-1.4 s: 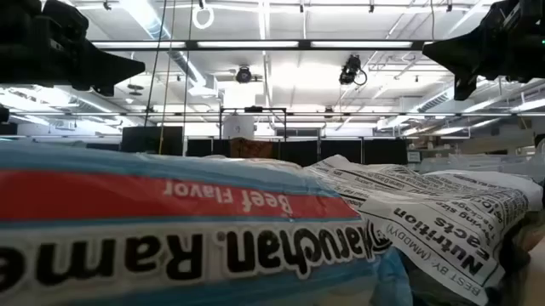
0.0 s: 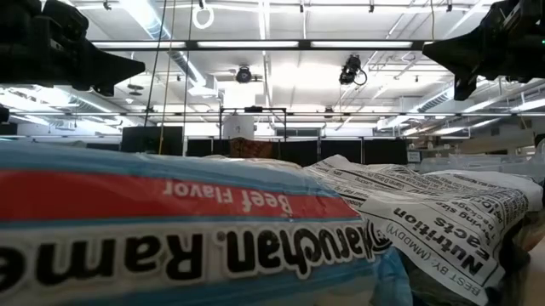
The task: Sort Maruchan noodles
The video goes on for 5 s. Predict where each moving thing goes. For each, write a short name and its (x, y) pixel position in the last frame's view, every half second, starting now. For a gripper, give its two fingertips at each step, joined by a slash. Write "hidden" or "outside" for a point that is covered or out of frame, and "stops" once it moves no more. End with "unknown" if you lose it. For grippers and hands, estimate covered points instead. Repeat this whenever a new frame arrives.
black and orange Fire Noodle packet: hidden hidden hidden hidden hidden hidden hidden hidden hidden (112, 173) (218, 106)
robot's left gripper: (145, 68)/(145, 67) (145, 67)/(145, 67) (143, 33)/(142, 32) (146, 20)/(146, 20) (167, 13)/(167, 13) (42, 77)/(41, 75) (65, 146)/(70, 153) (85, 177)/(80, 195) (81, 172)/(80, 190) (84, 179)/(84, 179) (232, 55)/(232, 54)
robot's right gripper: (422, 51)/(421, 52) (422, 51)/(421, 52) (422, 51)/(421, 52) (422, 51)/(421, 52) (422, 51)/(421, 52) (422, 51)/(421, 52) (422, 50)/(421, 51) (422, 47)/(422, 48) (423, 46)/(422, 47) (431, 29)/(430, 30) (404, 15)/(402, 18)

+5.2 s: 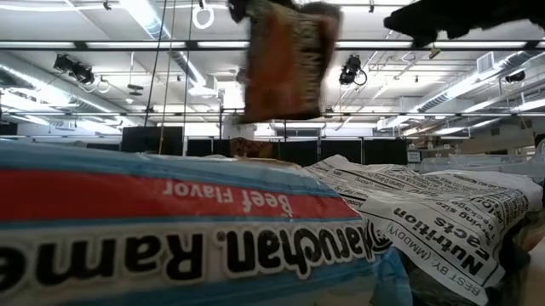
black and orange Fire Noodle packet: (288, 61) (329, 97) (371, 132) (391, 128) (393, 110) (443, 83) (491, 109) (493, 123) (497, 148) (507, 159) (511, 162)
robot's left gripper: (298, 21)/(298, 21) (368, 98)/(368, 97) (377, 98)/(377, 97) (389, 81)/(389, 80) (383, 55)/(390, 44) outside (283, 15)/outside (295, 2)/outside outside outside (302, 2)/outside
robot's right gripper: (389, 17)/(382, 23) (408, 48)/(376, 58) (401, 92)/(369, 92) (406, 132)/(377, 129) (402, 113)/(384, 113) (450, 80)/(438, 85) (500, 100)/(491, 103) (495, 122)/(489, 124) (500, 139)/(491, 140) (522, 146)/(509, 147) (521, 139)/(506, 140)

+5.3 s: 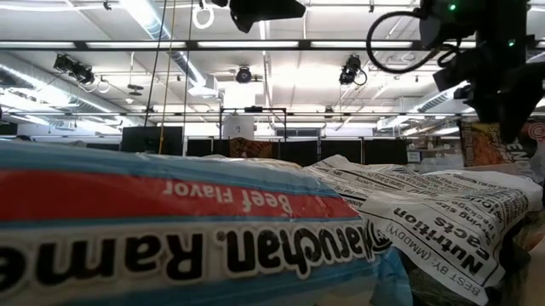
black noodle packet with white nutrition label: (433, 229) (433, 229) (433, 229) (433, 229) (433, 229) (454, 234) (466, 227) (467, 229) (465, 152) (487, 74) (520, 110)
robot's left gripper: (304, 10)/outside (302, 12)/outside (301, 12)/outside (241, 22)/outside (153, 72)/(140, 51) (140, 85)/(129, 68) (144, 84)/(134, 69) (147, 85)/(139, 71) (175, 88)/(170, 80) (227, 73)/(226, 65) (242, 70)/(243, 62)
robot's right gripper: (509, 144)/(494, 142) (495, 139)/(479, 136) (447, 106)/(438, 106) (413, 64)/(391, 81) (326, 120)/(308, 132) (358, 177)/(330, 199) (383, 188)/(349, 207) (364, 209)/(363, 210) (432, 65)/(431, 65) (477, 10)/(476, 10) (530, 66)/(530, 66)

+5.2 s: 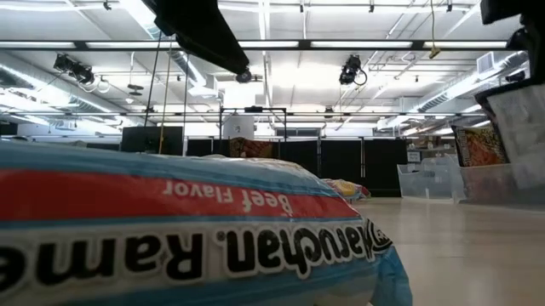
black noodle packet with white nutrition label: (534, 136) (515, 146) (513, 156) stops
black Maruchan packet with red logo: hidden hidden hidden hidden hidden hidden hidden hidden hidden (379, 58) (425, 80)
robot's left gripper: (245, 72)/(246, 64) (250, 68)/(251, 58) (249, 66)/(249, 54) (230, 67)/(228, 56) (158, 94)/(158, 92) (156, 150)/(160, 155) (180, 180)/(185, 186) (186, 197)/(190, 203) (175, 182)/(179, 185) (203, 89)/(201, 76) (222, 36)/(217, 14)
robot's right gripper: (543, 85)/(543, 85) (502, 89)/(502, 89) (522, 114)/(519, 114) (478, 73)/(472, 76) (326, 55)/(326, 62) (261, 147)/(272, 155) (250, 185)/(263, 196) (241, 172)/(250, 182) (252, 146)/(252, 146) (337, 57)/(337, 57) (469, 18)/(469, 18)

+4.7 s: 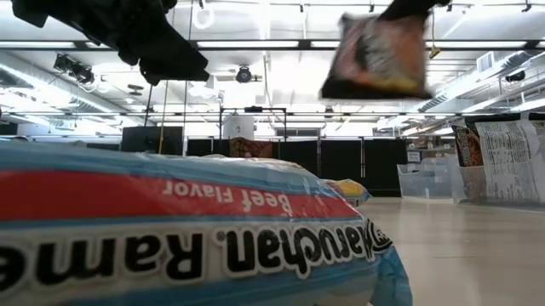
black Maruchan packet with red logo: (379, 58) (456, 94) (531, 128) (529, 140) (527, 153) (526, 160) stops
robot's left gripper: (209, 77)/(207, 64) (223, 1)/outside (222, 4)/outside (218, 24)/(209, 1) (209, 77)/(204, 61) (160, 126)/(165, 126) (124, 152)/(127, 160) (102, 172)/(104, 185) (91, 185)/(93, 201) (106, 193)/(106, 194) (221, 106)/(221, 106)
robot's right gripper: (386, 19)/(385, 19) (508, 51)/(508, 52) outside outside (529, 100)/(521, 102) (446, 50)/(437, 54) (415, 51)/(407, 54) (410, 45)/(401, 48) (412, 45)/(403, 49) (418, 40)/(408, 45) outside

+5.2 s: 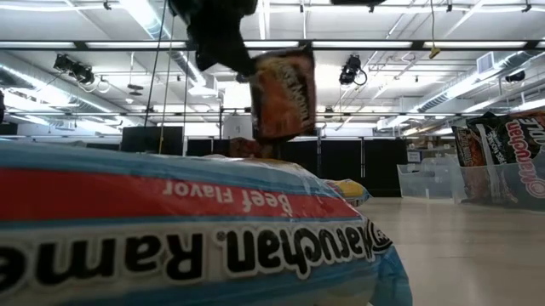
black and orange Fire Noodle packet: (283, 94) (303, 115) (318, 106) (337, 103) (347, 103) (452, 76) (522, 65) (533, 113) (542, 152) stops
robot's left gripper: (254, 74)/(254, 74) (289, 84)/(289, 83) (296, 75)/(296, 74) (305, 71)/(305, 71) (289, 44)/(287, 38) (240, 15)/outside (259, 7)/outside (256, 11)/outside (249, 16)/outside (240, 73)/(236, 62) (268, 144)/(273, 143)
robot's right gripper: outside/(330, 2) (319, 19)/(305, 30) (322, 54)/(302, 61) (328, 69)/(311, 75) (330, 74)/(319, 78) (462, 43)/(447, 53) (508, 52)/(499, 59) (521, 100)/(512, 106) outside/(534, 79) (427, 31)/(415, 41) (349, 161)/(328, 137)

